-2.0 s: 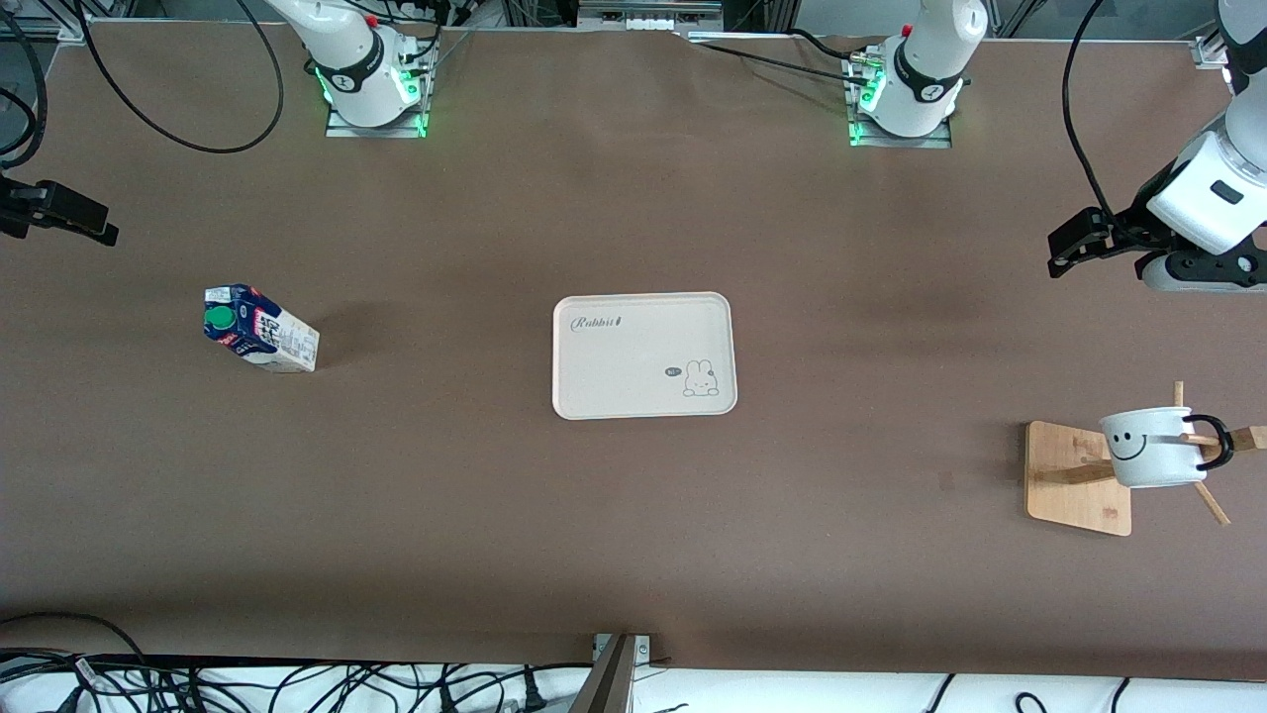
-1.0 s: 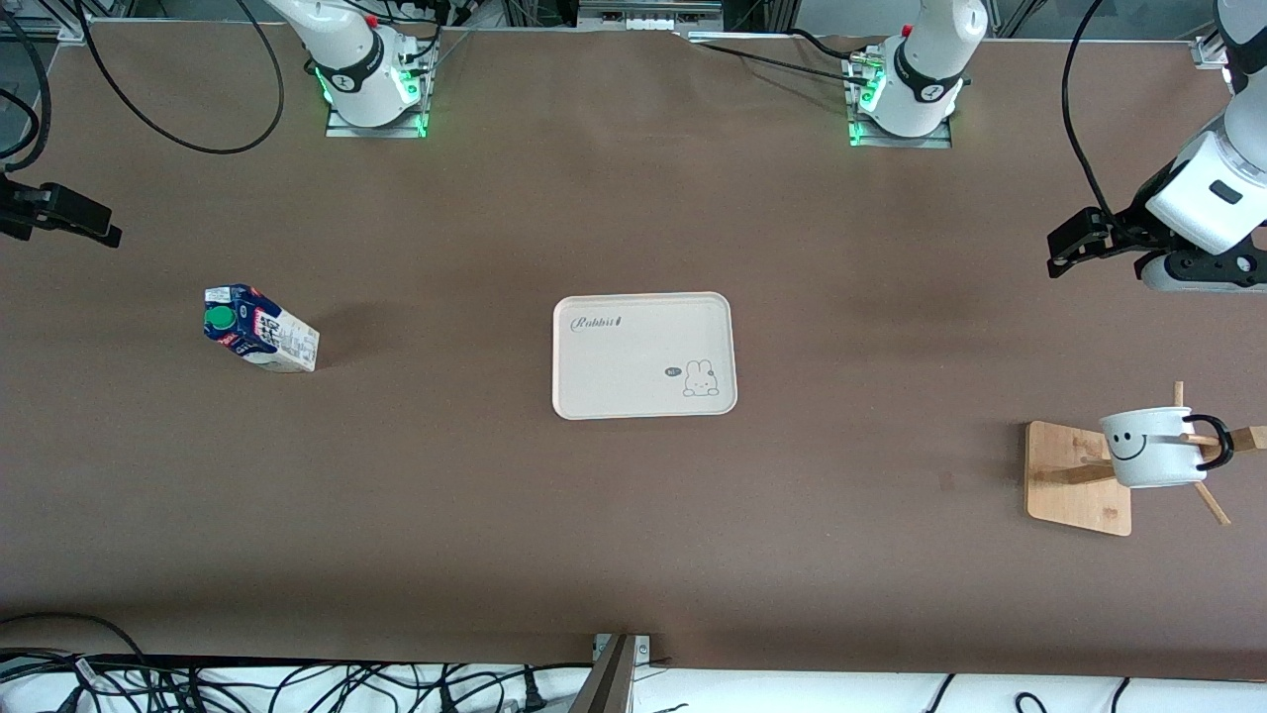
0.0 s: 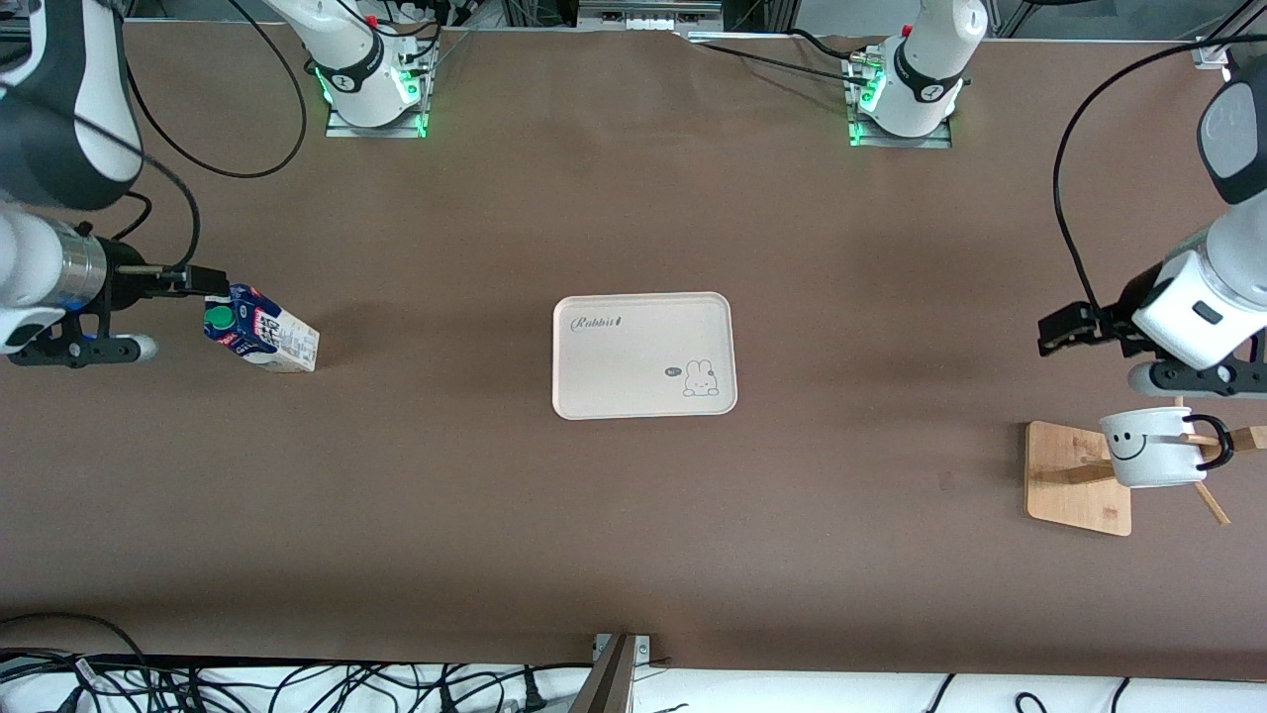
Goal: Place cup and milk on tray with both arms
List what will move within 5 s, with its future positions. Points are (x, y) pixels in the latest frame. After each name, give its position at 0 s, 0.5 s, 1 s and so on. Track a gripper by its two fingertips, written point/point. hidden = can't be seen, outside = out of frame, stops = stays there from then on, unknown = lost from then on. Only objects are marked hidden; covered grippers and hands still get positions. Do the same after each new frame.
blue and white milk carton: (261, 329) (261, 329) (261, 329) (261, 329) (261, 329) (261, 329) (261, 329) (261, 329) (259, 329) (252, 317) (320, 304)
robot's left gripper: (1043, 349)/(1120, 351) (1060, 382)/(1131, 371) (1057, 362)/(1123, 342) (1056, 359)/(1122, 331) (1074, 363)/(1137, 335) (1088, 364)/(1148, 334) (1090, 379)/(1142, 352) (1110, 401)/(1159, 375) (1107, 422)/(1150, 397) (1120, 454)/(1153, 435) (1123, 452)/(1136, 444)
robot's right gripper: (152, 290)/(223, 289) (147, 308)/(212, 307) (167, 310)/(227, 310) (172, 313)/(232, 313) (179, 311)/(238, 311) (190, 310)/(247, 309) (194, 309)/(251, 307) (204, 307)/(257, 305) (221, 306)/(248, 305) (204, 297)/(233, 295) (253, 268)/(281, 263)

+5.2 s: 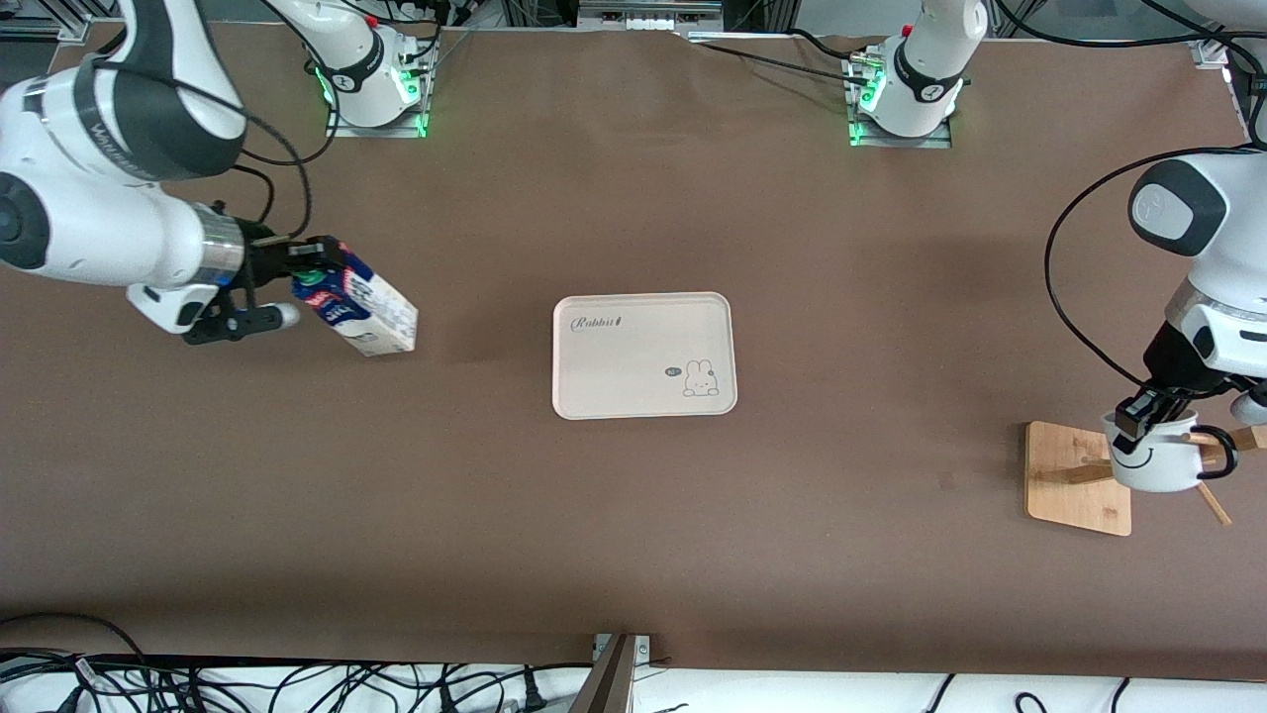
blue and white milk carton: (358, 301) (464, 309) (538, 316) (599, 323) (592, 328) (586, 332) stops
white smiley mug: (1162, 454) (1151, 442) (1132, 397) (1108, 352) (1051, 322) (995, 291) (972, 274) (960, 262) (961, 257) (953, 248) (920, 249)
robot's left gripper: (1123, 451)/(1128, 447) (1113, 440)/(1117, 437) (1095, 404)/(1101, 402) (1069, 345)/(1075, 344) (993, 307)/(999, 307) (967, 269)/(973, 269) (954, 243)/(960, 243) (941, 233)/(947, 233) (944, 231)/(951, 231) (940, 227)/(946, 227) (918, 213)/(924, 214)
robot's right gripper: (308, 270)/(336, 264) (419, 268)/(448, 260) (514, 264)/(543, 263) (577, 278)/(605, 275) (565, 286)/(593, 279) (549, 304)/(576, 297) (552, 310)/(580, 304) (543, 320)/(598, 306) (506, 293)/(569, 278) (274, 223)/(358, 215) (145, 266)/(230, 260)

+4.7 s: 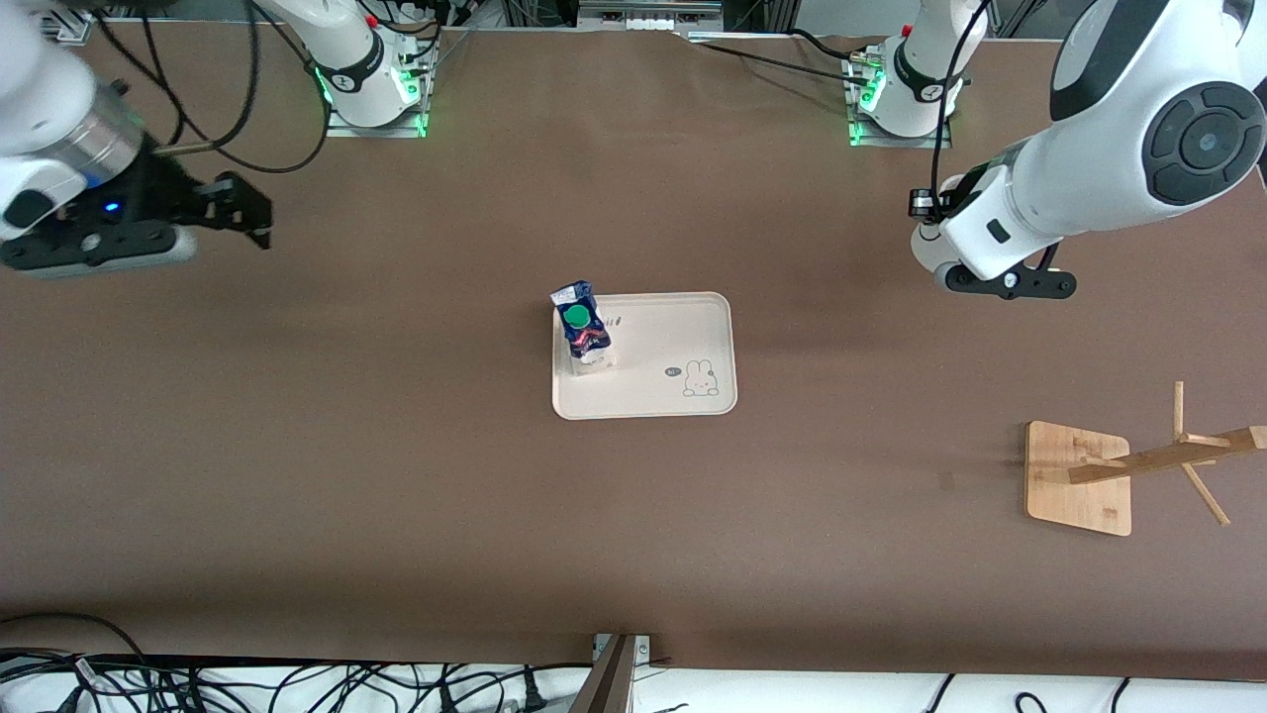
white smiley mug: (944, 242) (899, 255) hidden (731, 325) (715, 334) stops
robot's left gripper: (927, 217)/(934, 217) (884, 221)/(891, 221) (792, 275)/(798, 275) (714, 314)/(720, 313) (680, 331)/(685, 330) (675, 334)/(680, 332) (661, 345)/(699, 336) (681, 342)/(737, 331) (809, 343)/(877, 338) (956, 319)/(1035, 332) (1029, 271)/(1114, 280)
robot's right gripper: (174, 254)/(260, 244) (147, 257)/(231, 256) (73, 249)/(165, 256) (73, 253)/(165, 246) (83, 252)/(162, 247) (59, 265)/(140, 266) (49, 265)/(132, 266) (47, 263)/(130, 265) (43, 249)/(127, 252) stops

